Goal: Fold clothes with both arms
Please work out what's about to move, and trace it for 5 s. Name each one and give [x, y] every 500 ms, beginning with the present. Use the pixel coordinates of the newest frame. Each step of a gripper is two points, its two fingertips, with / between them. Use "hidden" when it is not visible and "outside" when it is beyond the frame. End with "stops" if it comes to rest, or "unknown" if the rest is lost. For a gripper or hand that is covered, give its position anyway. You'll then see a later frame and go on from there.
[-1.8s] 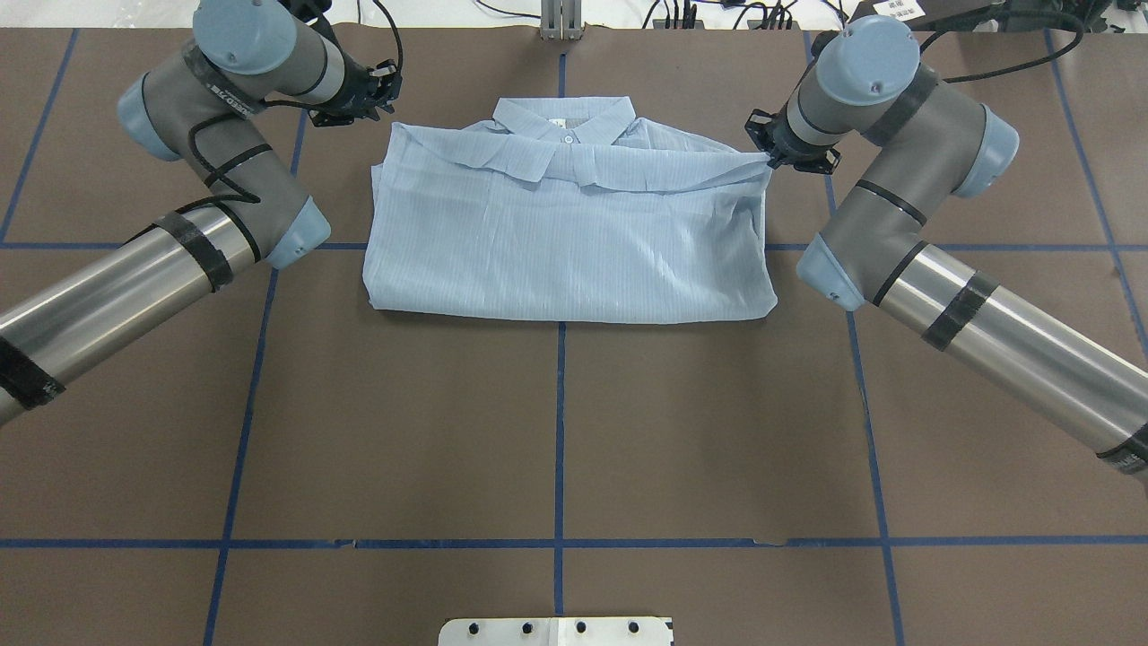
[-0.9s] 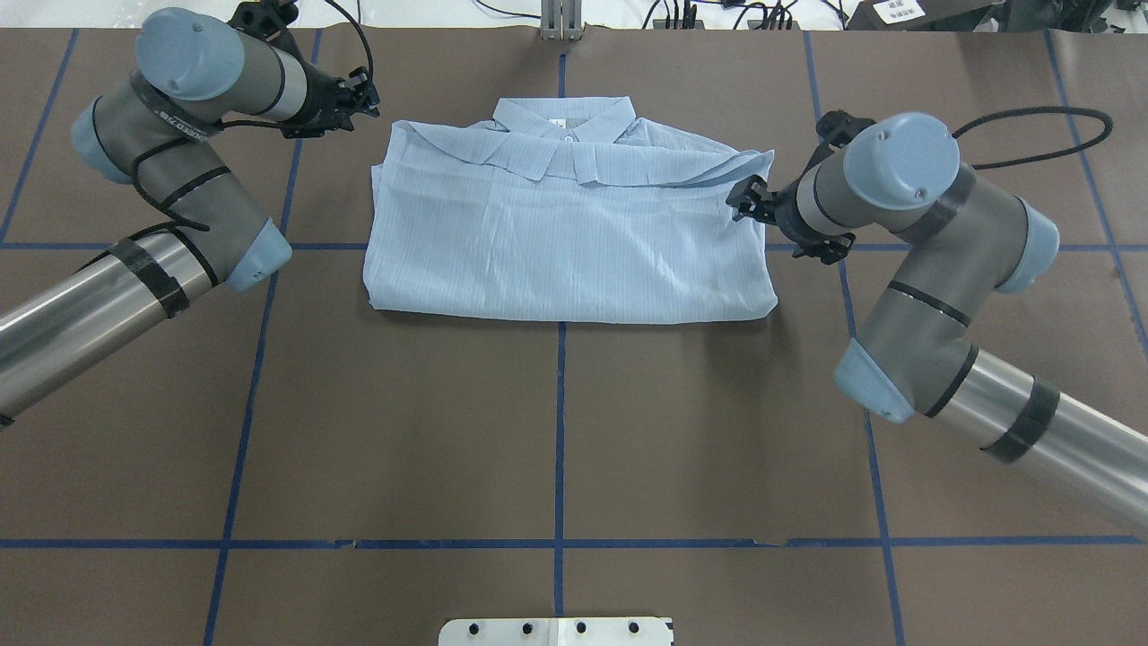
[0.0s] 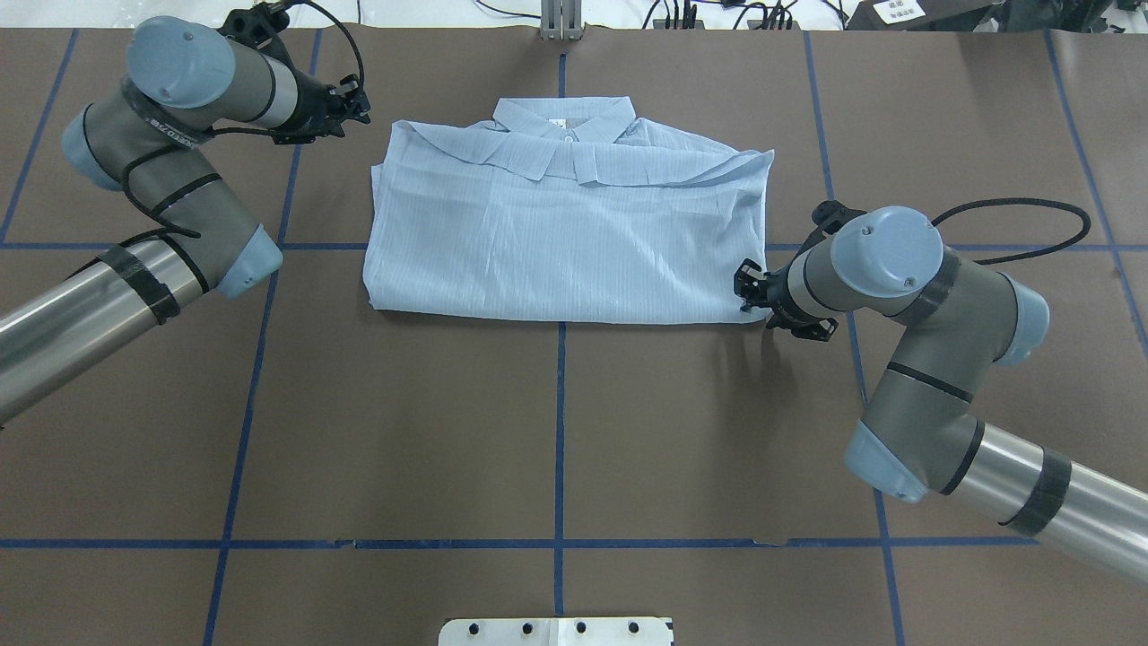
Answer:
light blue shirt: [570, 222] [570, 222] [609, 284] [669, 431] [674, 435] [678, 438] [678, 438] [675, 436] [648, 419] [542, 355] [515, 323]
robot's left gripper: [344, 131]/[368, 119] [334, 139]/[357, 127] [338, 136]/[361, 123] [347, 147]/[371, 133] [386, 254]/[415, 233] [419, 372]/[457, 340] [439, 392]/[478, 362] [452, 384]/[483, 361] [435, 312]/[435, 311] [392, 185]/[393, 184] [392, 133]/[396, 130]
robot's right gripper: [746, 303]/[772, 321] [762, 296]/[762, 296] [786, 414]/[786, 414] outside [771, 641]/outside [749, 399]/[815, 441] [741, 343]/[801, 386] [742, 338]/[802, 381] [741, 338]/[801, 381] [737, 337]/[797, 380] [682, 340]/[742, 379]

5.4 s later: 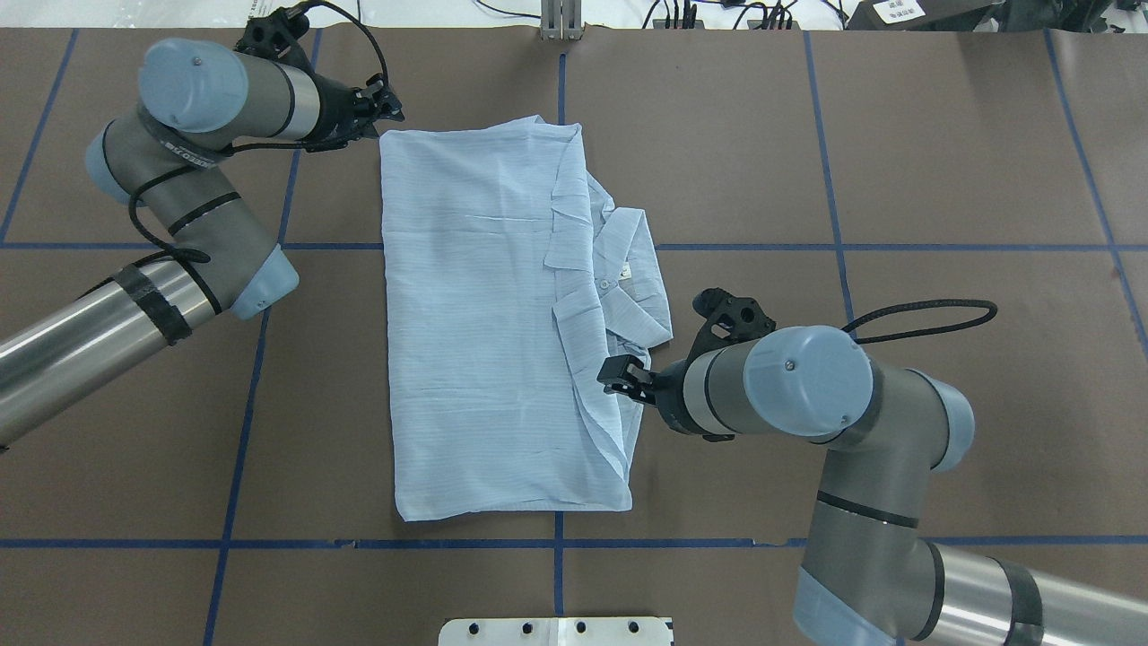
robot's left gripper: [378, 132]/[401, 116] [363, 131]/[387, 115] [353, 133]/[376, 116] [350, 133]/[374, 116] [345, 132]/[369, 116] [340, 131]/[364, 115] [339, 133]/[363, 116] [338, 132]/[362, 115] stops
robot's right gripper: [612, 385]/[673, 418] [588, 417]/[652, 440] [585, 459]/[654, 448] [602, 474]/[666, 449] [631, 432]/[692, 404] [693, 415]/[756, 387] [674, 424]/[744, 407] [631, 414]/[701, 406] [588, 409]/[647, 451] [589, 432]/[626, 492] [594, 448]/[630, 507]

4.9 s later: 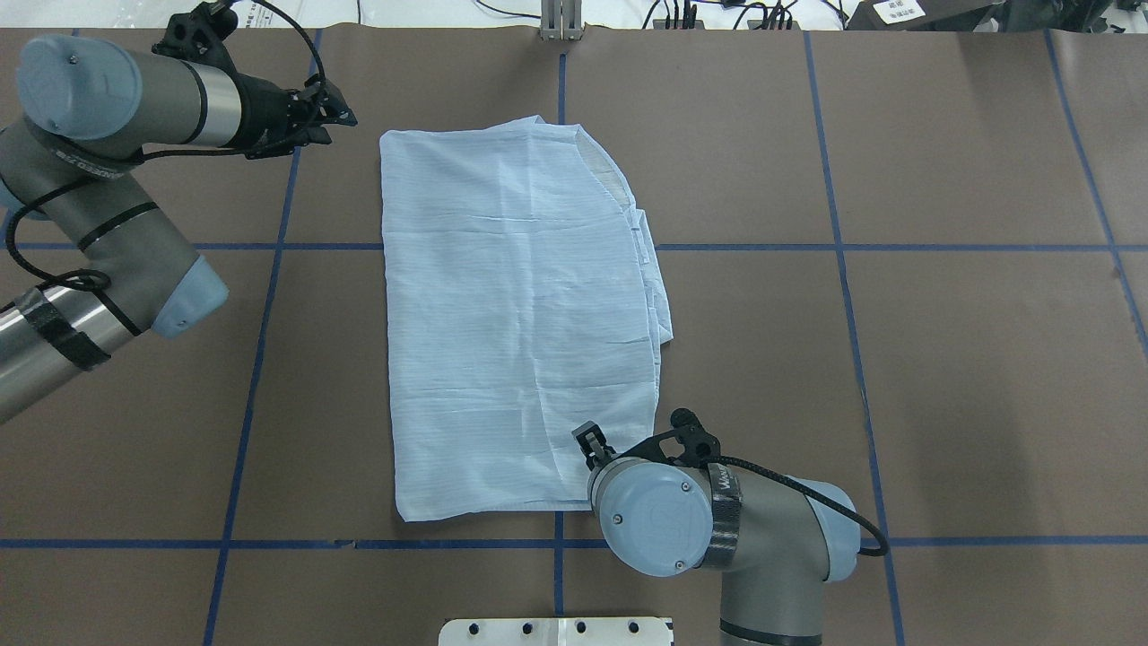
light blue shirt: [518, 323] [518, 323] [518, 322] [518, 321] [518, 319] [518, 319] [518, 319] [518, 319] [518, 319] [520, 318] [538, 361]
robot's left gripper: [331, 137]/[354, 119] [331, 135]/[355, 118] [329, 133]/[353, 116] [317, 143]/[341, 124] [345, 301]/[365, 276] [388, 483]/[408, 455] [398, 534]/[418, 504] [401, 538]/[421, 509] [403, 533]/[419, 510] [431, 501]/[432, 501] [448, 512]/[448, 512]
robot's right gripper: [592, 448]/[628, 507] [597, 451]/[632, 505] [605, 472]/[613, 483] [604, 458]/[604, 458] [602, 457]/[602, 457] [604, 457]/[604, 458] [604, 457]/[604, 457] [605, 457]/[605, 457] [604, 457]/[605, 458] [604, 458]/[604, 458] [631, 516]/[631, 516]

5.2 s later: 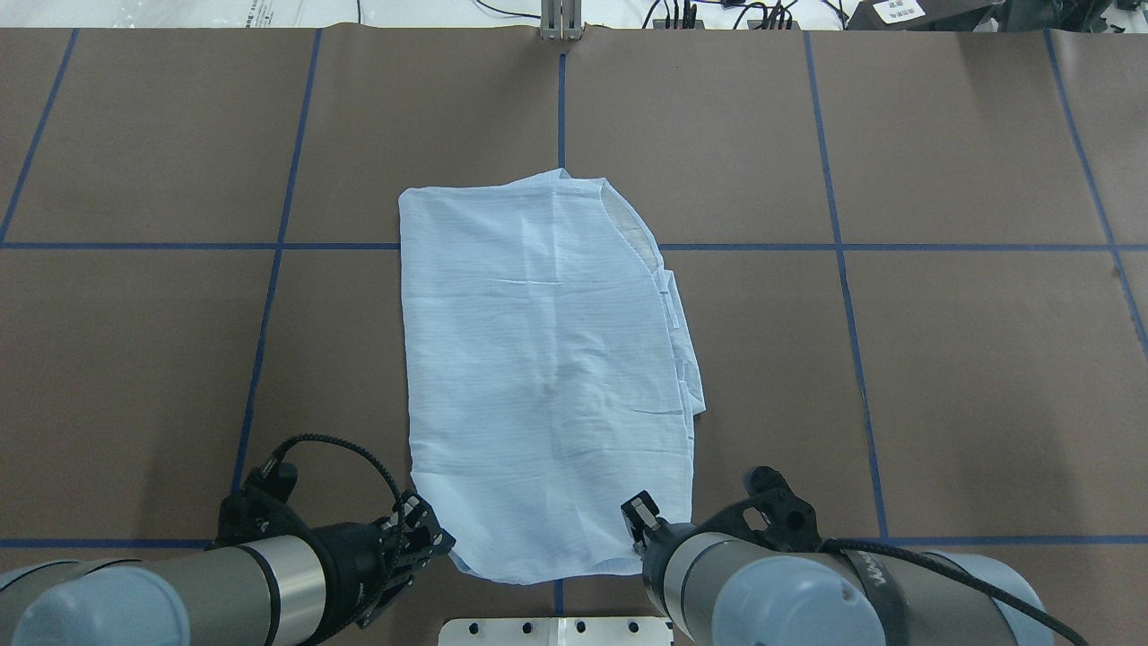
light blue shirt: [545, 379] [544, 360] [546, 342] [544, 323] [539, 303] [535, 285] stops
robot's left gripper: [449, 535]/[449, 535] [439, 528]/[439, 527] [447, 370]/[447, 370] [434, 247]/[434, 247] [411, 179]/[411, 178] [386, 179]/[408, 156] [315, 166]/[366, 134] [125, 158]/[188, 161] outside outside outside
robot's right gripper: [642, 540]/[642, 541] [667, 487]/[667, 487] [625, 330]/[625, 331] [599, 241]/[599, 241] [583, 186]/[583, 187] [571, 153]/[598, 184] [658, 119]/[708, 156] [861, 101]/[921, 123] [1106, 93]/outside outside outside

